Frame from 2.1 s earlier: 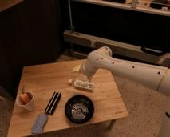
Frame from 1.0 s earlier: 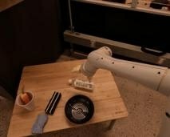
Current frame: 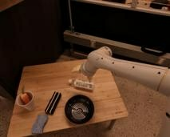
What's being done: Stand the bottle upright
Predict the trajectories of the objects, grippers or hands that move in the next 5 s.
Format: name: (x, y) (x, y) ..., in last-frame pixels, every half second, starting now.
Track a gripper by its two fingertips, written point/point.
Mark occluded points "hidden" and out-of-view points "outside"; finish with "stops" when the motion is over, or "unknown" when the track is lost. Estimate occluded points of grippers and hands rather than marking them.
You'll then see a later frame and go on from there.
robot's right gripper: (88, 79)/(71, 72) (92, 76)/(77, 76) (92, 75)/(79, 77) (86, 70)/(74, 78) (79, 66)/(70, 79) (76, 67)/(67, 81) (76, 68)/(68, 81) (75, 69)/(67, 83) (73, 72)/(66, 85) (70, 72)/(62, 85) (72, 72)/(63, 85)

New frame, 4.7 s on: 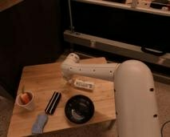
small clear bottle with white label: (82, 85) (82, 85) (82, 85) (82, 85) (82, 85) (82, 85) (82, 86) (82, 87) (81, 86) (80, 84) (79, 82)
robot's right gripper: (70, 72)/(62, 85) (73, 72)/(64, 85) (73, 73)/(64, 85) (74, 73)/(65, 86) (74, 75)/(65, 87) (73, 77)/(67, 87) (72, 79)/(68, 85) (72, 78)/(68, 85) (71, 75)/(66, 81) (70, 72)/(65, 78) (71, 69)/(66, 75)

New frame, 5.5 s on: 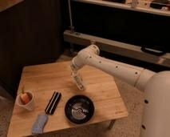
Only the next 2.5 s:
small clear bottle with white label: (78, 80) (75, 76) (76, 76) (76, 76) stops
robot's right gripper: (72, 66)/(66, 72) (73, 65)/(68, 70) (76, 64)/(70, 69) (77, 63)/(70, 69) (79, 62)/(67, 72) (83, 61)/(72, 69)

